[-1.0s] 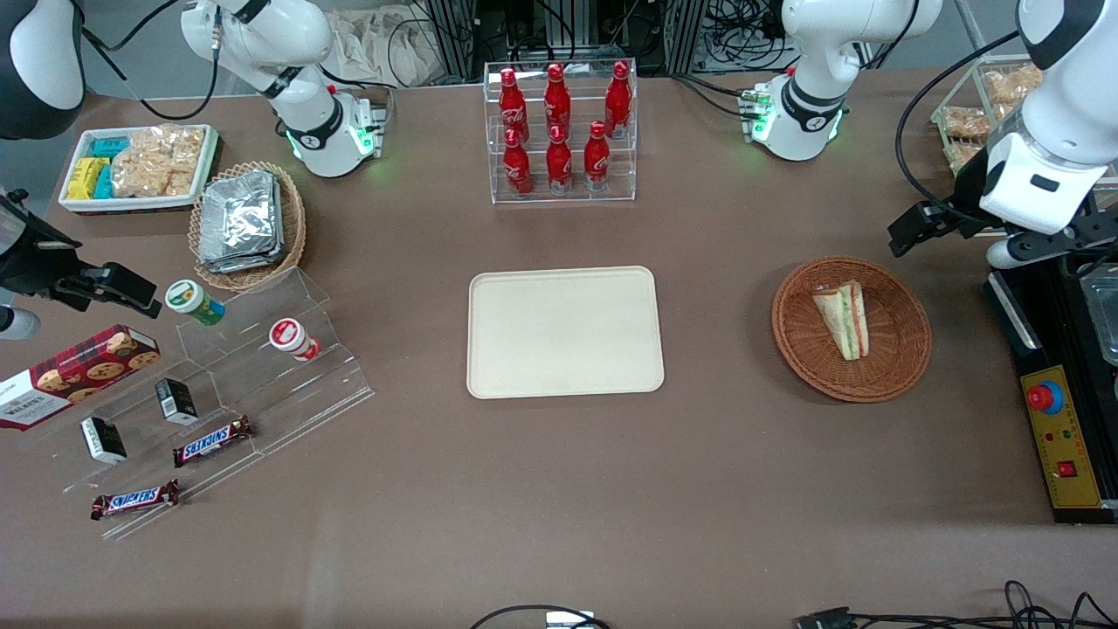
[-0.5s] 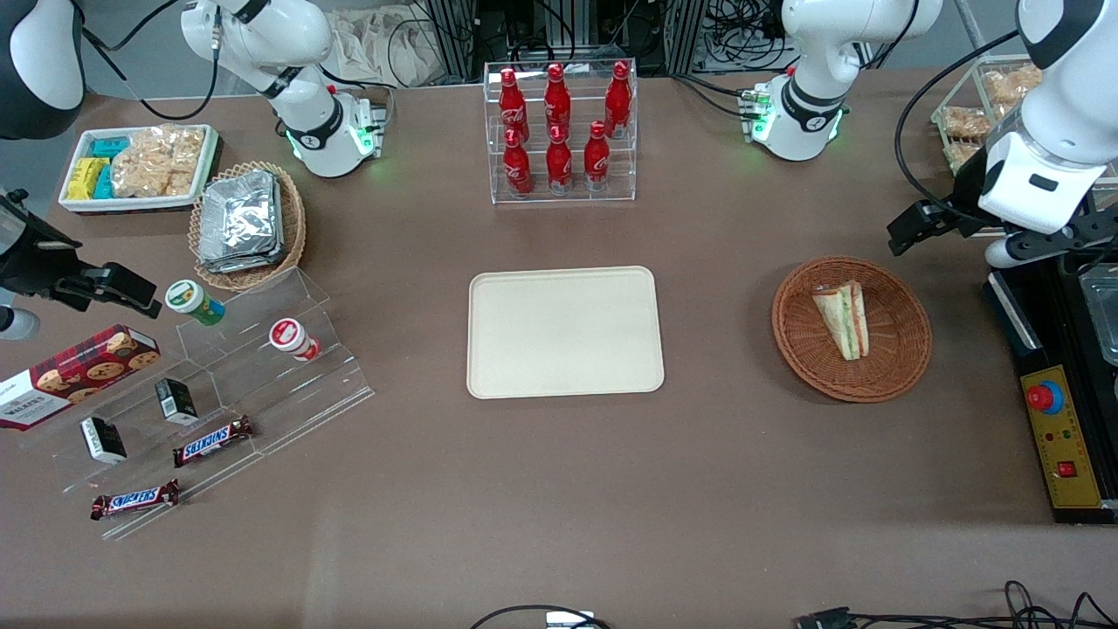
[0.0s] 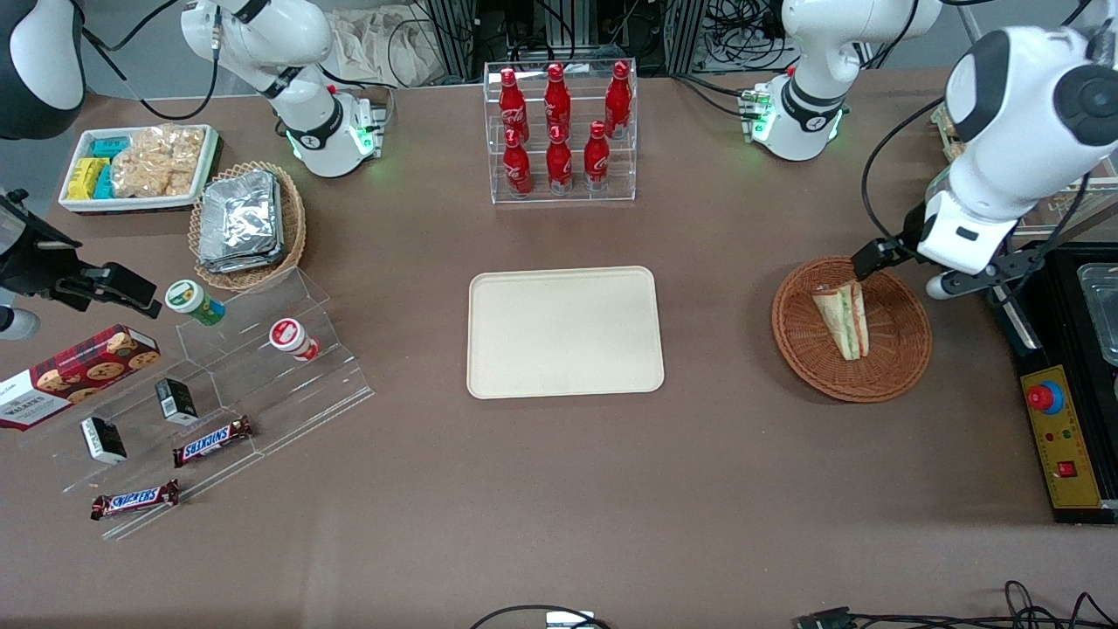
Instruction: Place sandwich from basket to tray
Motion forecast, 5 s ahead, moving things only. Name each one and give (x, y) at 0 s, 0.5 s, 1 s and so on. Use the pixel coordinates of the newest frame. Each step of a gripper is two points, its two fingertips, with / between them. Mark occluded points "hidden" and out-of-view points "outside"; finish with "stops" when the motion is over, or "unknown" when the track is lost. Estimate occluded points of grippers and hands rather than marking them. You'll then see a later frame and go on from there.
wrapped triangular sandwich: (844, 320) (844, 320) (844, 320) (844, 320) (844, 320) (844, 320) (857, 313) (884, 288) (912, 262) (790, 267) (702, 288)
gripper: (862, 274)/(917, 257) (848, 296)/(894, 279) (830, 307)/(873, 291) (824, 311)/(866, 298) (835, 320)/(853, 315) (839, 319)/(848, 316) (853, 310)/(863, 307) (908, 283)/(919, 280) (915, 255)/(928, 252) (760, 257)/(774, 257) (693, 273)/(706, 272)

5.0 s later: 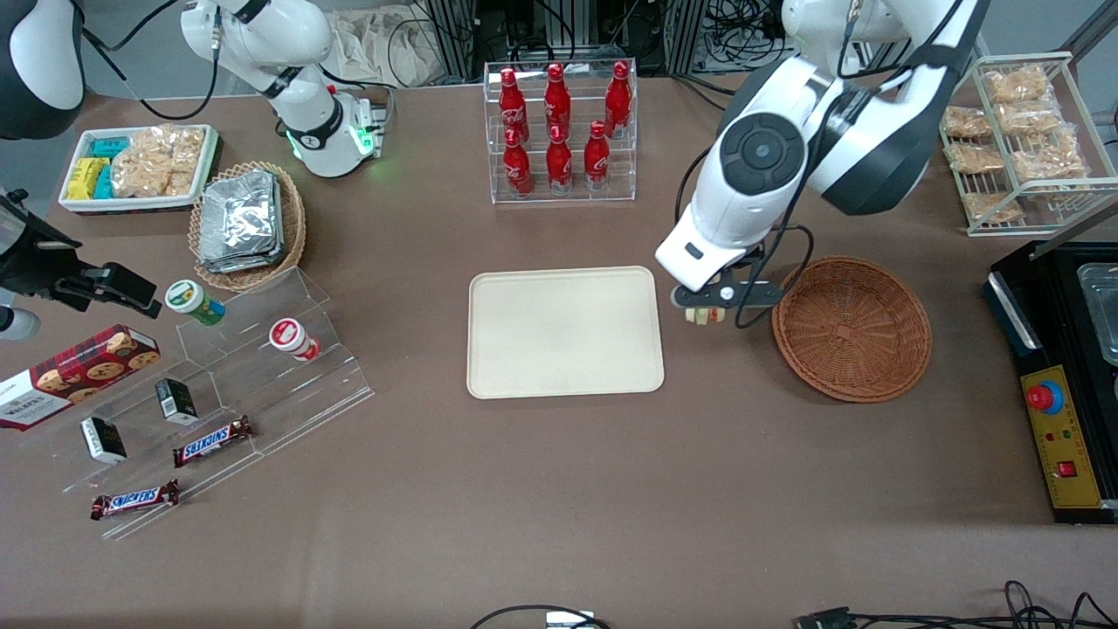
wrapped triangular sandwich: (706, 285) (661, 316) (639, 327) (630, 328) stops
gripper: (697, 270)/(710, 270) (654, 306)/(665, 305) (627, 324)/(637, 323) (625, 318)/(633, 317) (618, 320)/(646, 318) (610, 320)/(655, 316) (621, 336)/(670, 328) (733, 337)/(792, 324) (845, 315)/(909, 302) (914, 292)/(982, 285) unknown

